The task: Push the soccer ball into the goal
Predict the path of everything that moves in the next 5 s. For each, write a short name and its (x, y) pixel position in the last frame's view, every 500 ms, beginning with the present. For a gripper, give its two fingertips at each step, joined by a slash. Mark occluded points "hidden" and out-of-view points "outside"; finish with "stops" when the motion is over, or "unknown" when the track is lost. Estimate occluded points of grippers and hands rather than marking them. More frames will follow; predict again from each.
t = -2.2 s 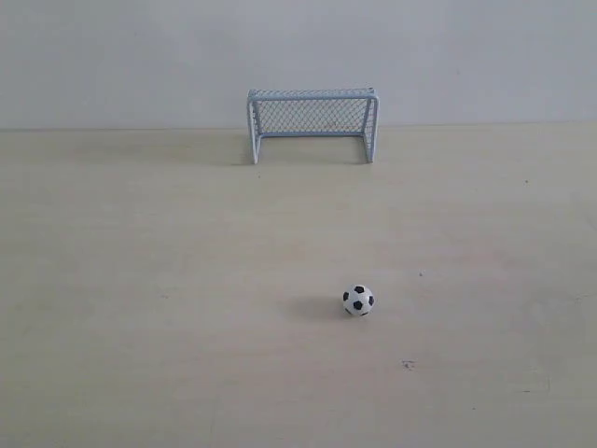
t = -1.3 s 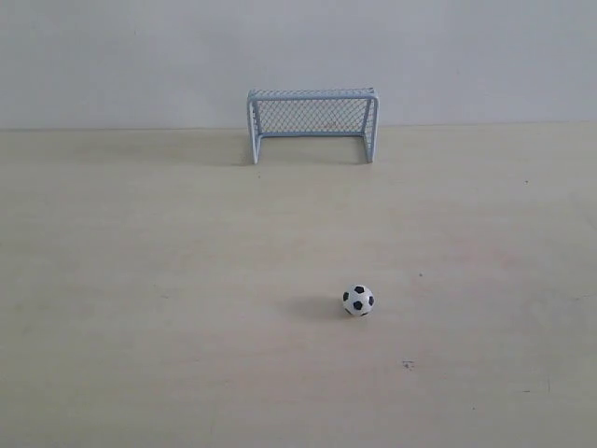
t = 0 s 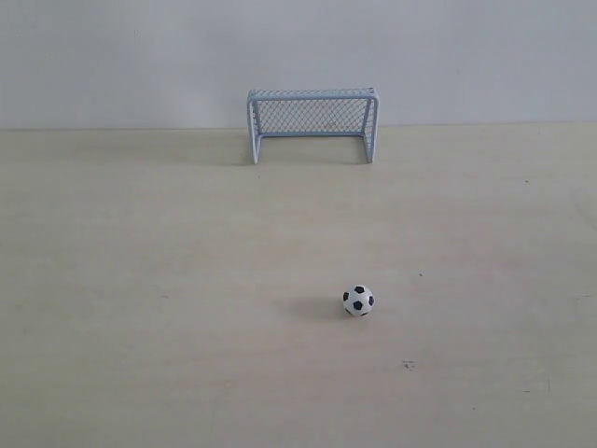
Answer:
black robot gripper: outside outside outside (422, 246)/(421, 237) (402, 331)/(401, 324) (391, 336)/(391, 329) (381, 340)/(382, 334) (373, 347)/(374, 342) (366, 357)/(367, 351) (355, 337)/(357, 331) (357, 343)/(359, 337)

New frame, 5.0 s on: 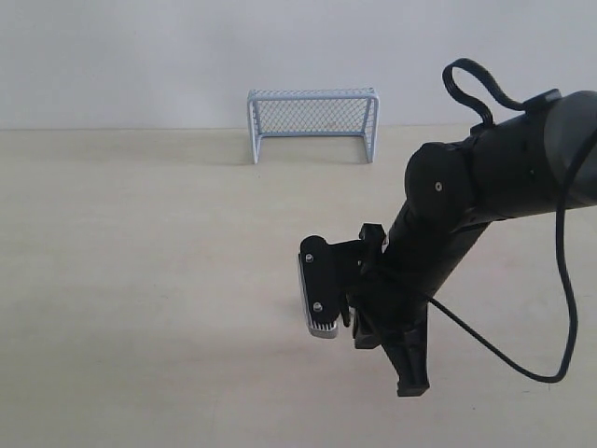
small black and white soccer ball: hidden hidden hidden (272, 178) (183, 268) (96, 357) hidden hidden hidden hidden hidden
black robot gripper: (357, 343)/(359, 337) (358, 341)/(360, 335) (366, 304)/(368, 298) (392, 219)/(395, 215) (396, 314)/(399, 308) (370, 325)/(375, 318) (365, 323)/(370, 316) (363, 308)/(367, 301) (415, 282)/(417, 272) (456, 261)/(457, 248) outside

